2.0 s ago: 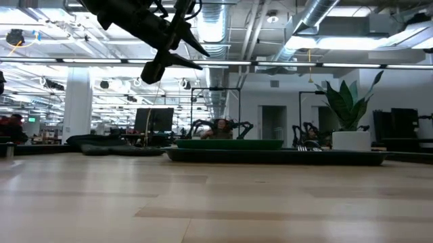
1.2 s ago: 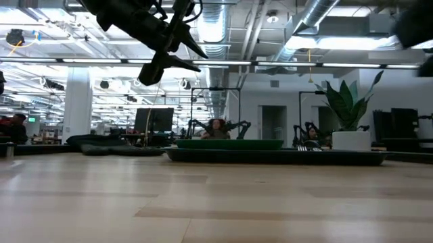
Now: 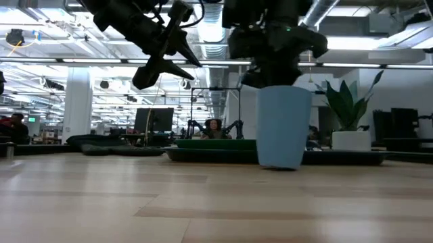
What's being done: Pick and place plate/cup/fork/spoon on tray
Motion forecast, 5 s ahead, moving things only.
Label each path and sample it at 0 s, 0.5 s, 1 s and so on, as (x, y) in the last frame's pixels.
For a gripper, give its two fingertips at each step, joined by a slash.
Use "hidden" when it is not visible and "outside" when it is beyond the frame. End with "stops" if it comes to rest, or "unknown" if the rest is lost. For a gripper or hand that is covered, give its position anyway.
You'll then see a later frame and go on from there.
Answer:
light blue cup: (283, 127) (277, 130) (277, 130) (277, 130) (277, 130) (277, 130) (268, 116) (255, 93) (225, 89) (197, 115) (200, 128)
robot's left gripper: (194, 78)/(200, 68) (186, 85)/(192, 76) (200, 62)/(204, 50) (242, 70)/(248, 60) (259, 77)/(264, 69) (257, 90)/(265, 79) (252, 116)/(261, 109) (253, 105)/(253, 104) (216, 84)/(216, 84) (188, 110)/(188, 110) (192, 121)/(192, 121)
robot's right gripper: (273, 112)/(271, 113) (268, 108)/(259, 112) (294, 48)/(283, 61) (341, 18)/(338, 29) outside/(364, 5) outside/(369, 3) outside/(369, 3) outside/(369, 3) outside/(374, 2) stops

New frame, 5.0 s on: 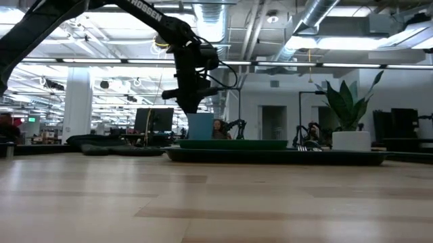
robot's left gripper: (192, 121)/(192, 121) (191, 122)/(191, 122) (193, 122)/(193, 122) (191, 125)/(191, 125) (192, 125)/(192, 125) (192, 125)/(192, 125) (193, 124)/(196, 124) (192, 124)/(196, 124) (196, 119)/(202, 117) (204, 79)/(210, 75) outside
robot's right gripper: outside/(375, 2) outside/(375, 2) outside/(375, 2) outside/(375, 2) outside/(375, 2) outside/(375, 2) outside/(375, 2) outside/(375, 2) outside/(374, 2) outside outside

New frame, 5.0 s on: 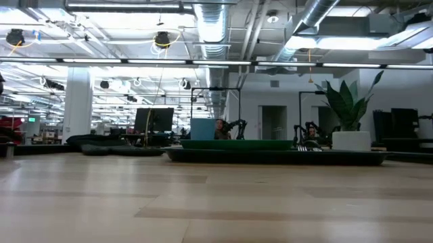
robot's left gripper: outside (155, 6)/outside (131, 25)/(131, 15) (130, 33)/(130, 23) (130, 68)/(130, 59) (129, 68)/(130, 59) (126, 86)/(127, 77) (121, 74)/(121, 65) (120, 68)/(119, 58) stops
robot's right gripper: outside outside outside outside (352, 44)/(339, 60) (340, 59)/(331, 72) stops

